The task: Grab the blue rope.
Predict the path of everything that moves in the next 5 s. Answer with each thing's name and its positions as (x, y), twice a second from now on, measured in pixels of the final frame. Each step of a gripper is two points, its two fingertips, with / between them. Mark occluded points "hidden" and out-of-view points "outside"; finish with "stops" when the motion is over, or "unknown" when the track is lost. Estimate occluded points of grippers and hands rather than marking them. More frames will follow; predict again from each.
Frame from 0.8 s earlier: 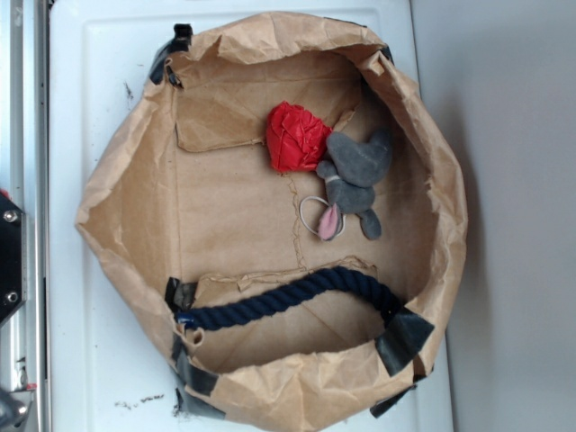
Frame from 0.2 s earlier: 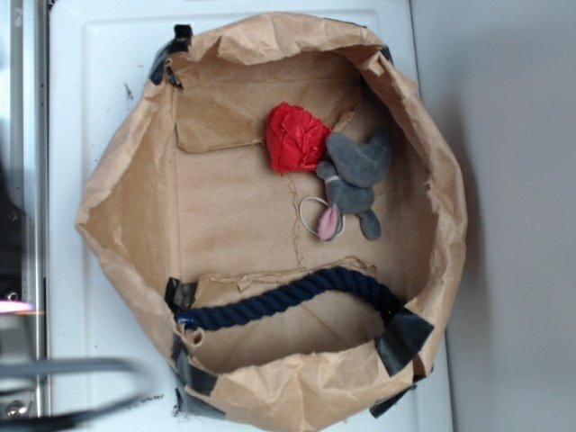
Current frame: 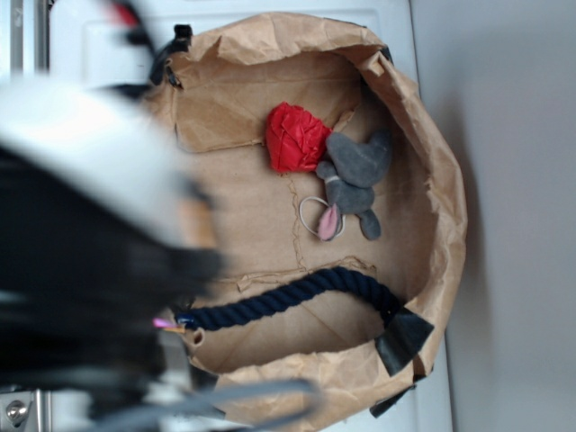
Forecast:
black robot gripper: (209, 252)/(126, 257) (288, 215)/(211, 220) (330, 209)/(262, 212) (319, 246)/(261, 248) (332, 266)/(280, 266) (332, 267)/(280, 268) (295, 249)/(230, 256) (290, 224)/(220, 233) (315, 231)/(249, 234) (332, 270)/(275, 266) (338, 284)/(293, 280)

